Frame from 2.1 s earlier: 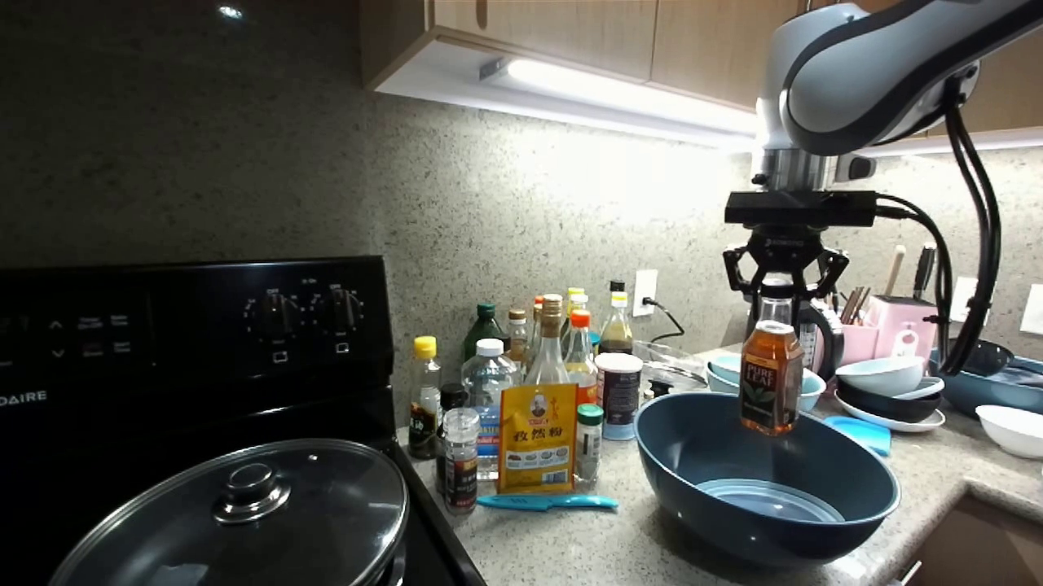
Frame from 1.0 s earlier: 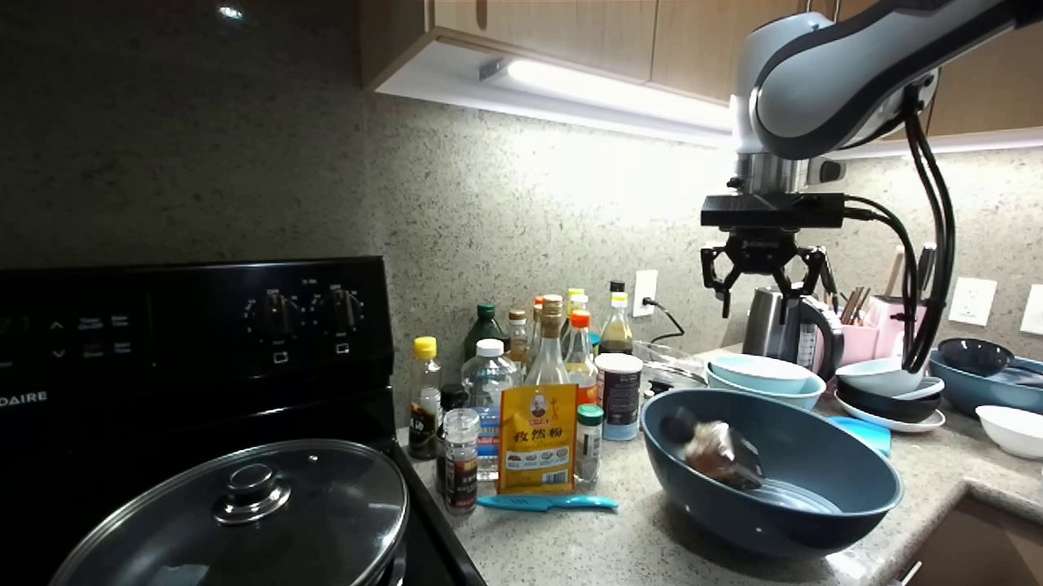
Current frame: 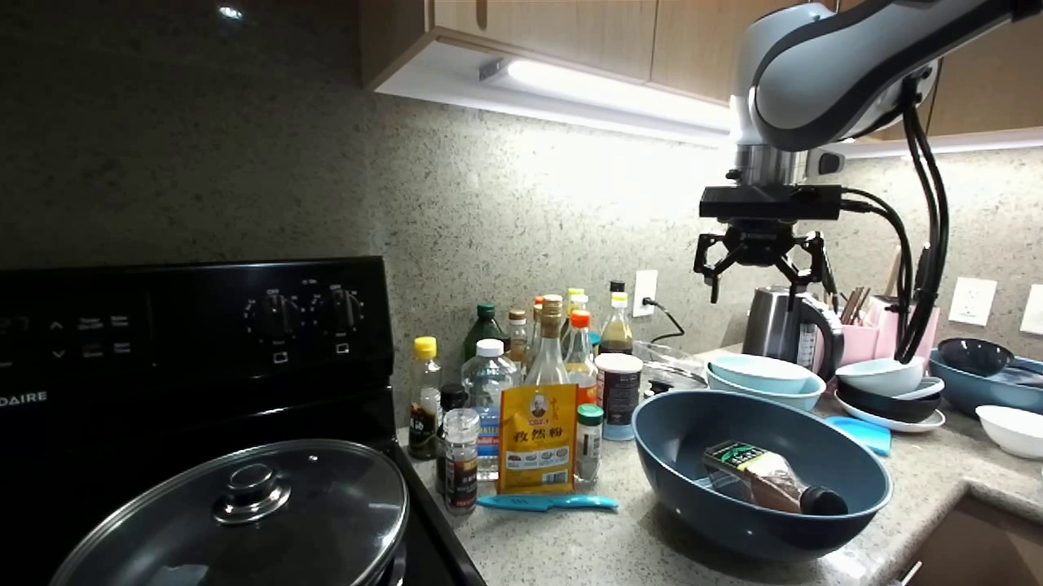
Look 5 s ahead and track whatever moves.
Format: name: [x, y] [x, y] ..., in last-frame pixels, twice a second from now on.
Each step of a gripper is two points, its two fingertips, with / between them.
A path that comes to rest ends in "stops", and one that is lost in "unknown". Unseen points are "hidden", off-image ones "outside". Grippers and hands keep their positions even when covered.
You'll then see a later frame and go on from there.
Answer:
gripper: [788, 309]/[719, 302] [792, 316]/[723, 309] [809, 365]/[734, 352] [810, 370]/[735, 358] [811, 417]/[736, 408] [814, 437]/[739, 430] [808, 444]/[733, 437] [822, 475]/[743, 466] [837, 481]/[755, 470] [830, 482]/[752, 475] [828, 489]/[756, 489]

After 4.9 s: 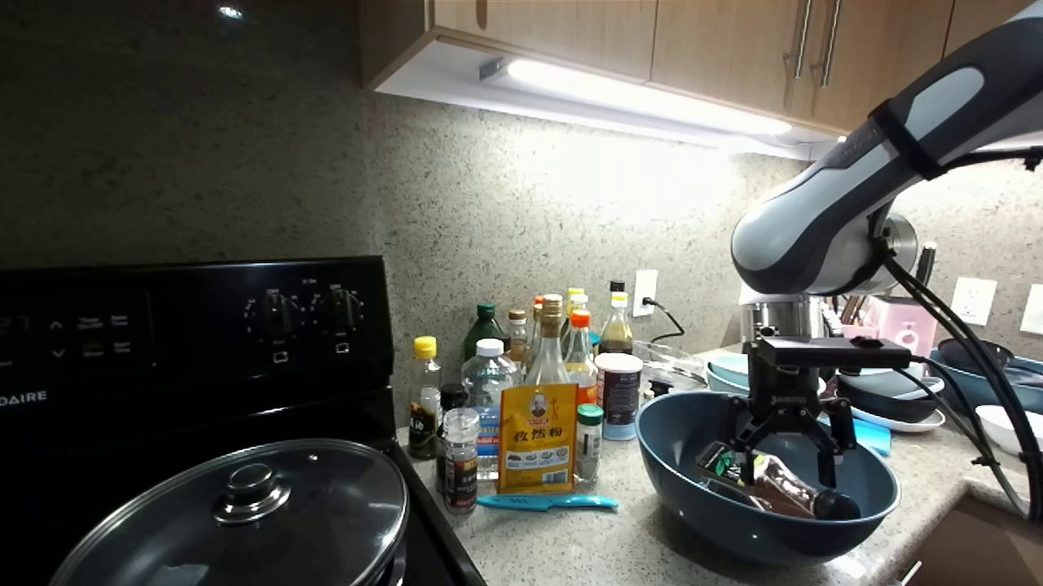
iced tea bottle with black cap: [769, 483] [769, 485] [768, 483] [763, 478] [756, 472] [743, 464] [733, 459] stops
large dark blue bowl: [766, 477] [767, 477] [766, 474] [766, 470] [764, 467] [756, 460] stops
gripper: [828, 488]/[754, 487] [828, 490]/[756, 490] [813, 490]/[760, 490] [803, 484]/[761, 483] [796, 479]/[759, 478] [777, 466]/[745, 464] [759, 452]/[736, 449] [777, 454]/[718, 447] [784, 449]/[710, 442] [784, 453]/[710, 446] [788, 474]/[711, 466]

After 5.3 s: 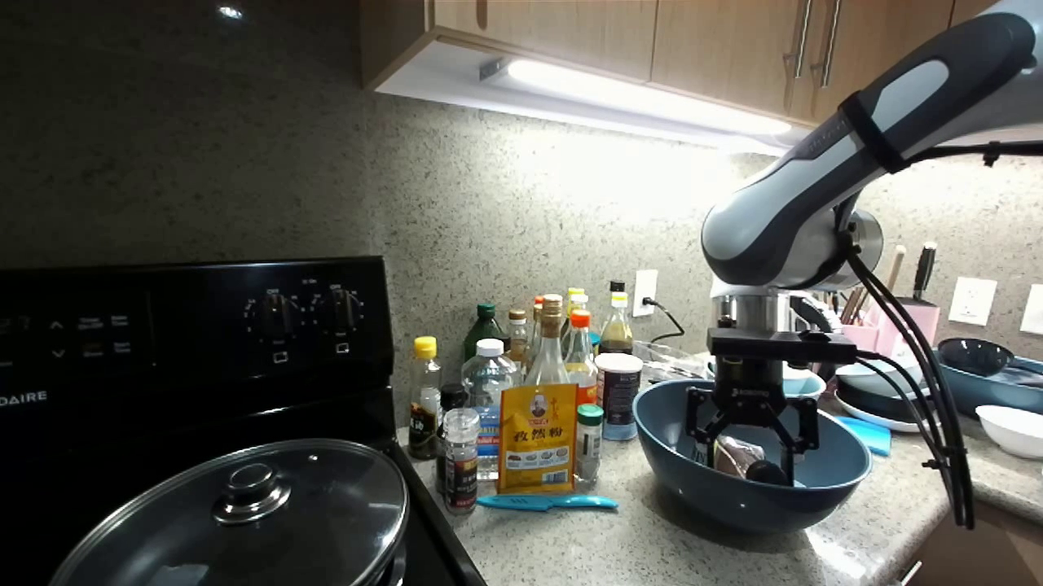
iced tea bottle with black cap: [733, 459] [733, 459] [728, 450] [714, 421] [710, 403] [707, 390] [703, 385] [697, 399] [696, 400] [699, 393] [703, 381]
large dark blue bowl: [751, 456] [750, 456] [745, 451] [732, 439] stops
gripper: [787, 485]/[714, 477] [768, 492]/[733, 487] [763, 488]/[730, 483] [734, 443]/[705, 438] [731, 429]/[703, 424] [727, 412]/[699, 407] [723, 408]/[694, 404] [717, 429]/[687, 425] [718, 428]/[688, 424] [720, 422]/[689, 418] [725, 407]/[695, 403]

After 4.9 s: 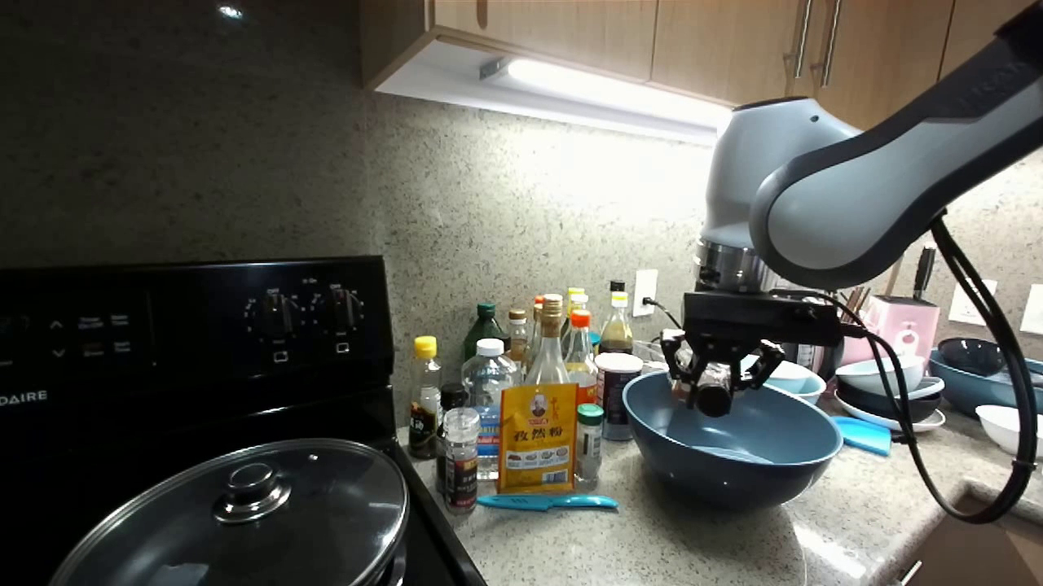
iced tea bottle with black cap: [702, 383] [705, 378] [706, 377] [706, 368] [702, 370] [695, 385] [687, 401] [680, 419] [671, 438] [667, 434] [664, 426]
gripper: [723, 410]/[693, 406] [726, 407]/[696, 402] [726, 410]/[696, 407] [728, 389]/[698, 386] [716, 395]/[685, 394] [705, 418]/[673, 419] [707, 422]/[675, 423] [699, 449]/[667, 452] [693, 468]/[660, 473] [696, 460]/[663, 465] [697, 429]/[664, 431]

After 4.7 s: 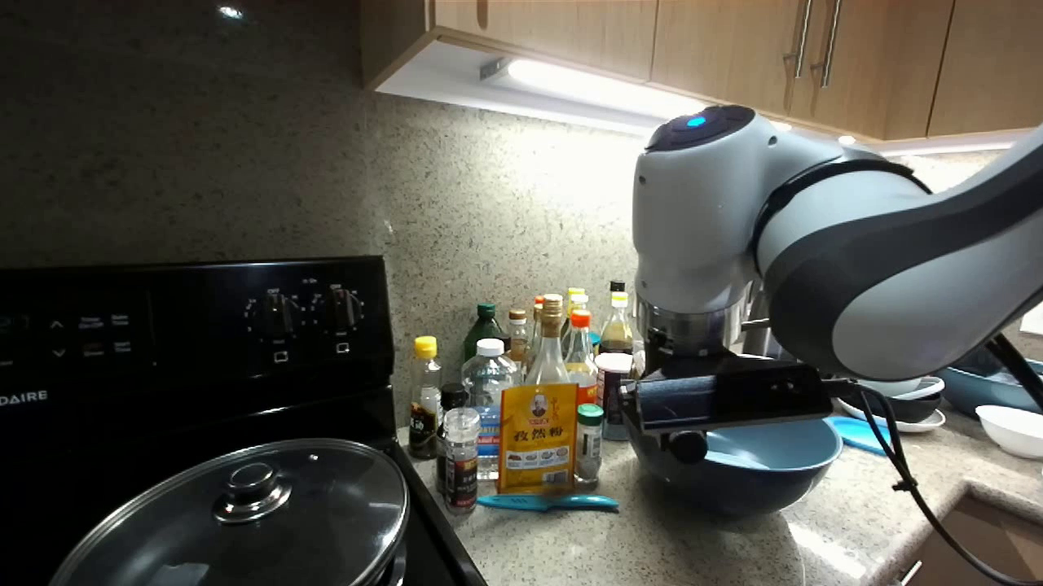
iced tea bottle with black cap: [667, 425] [661, 428] [655, 430] [650, 431] [649, 407] [656, 407] [647, 453] [637, 498] [636, 504] [641, 536] [643, 543]
gripper: [697, 440]/[665, 443] [693, 437]/[660, 440] [686, 454]/[652, 459] [688, 463]/[653, 468] [682, 439]/[646, 445] [688, 438]/[650, 444] [680, 496]/[643, 503] [665, 514]/[631, 523] [664, 520]/[630, 528] [673, 561]/[639, 570] [687, 556]/[626, 572]

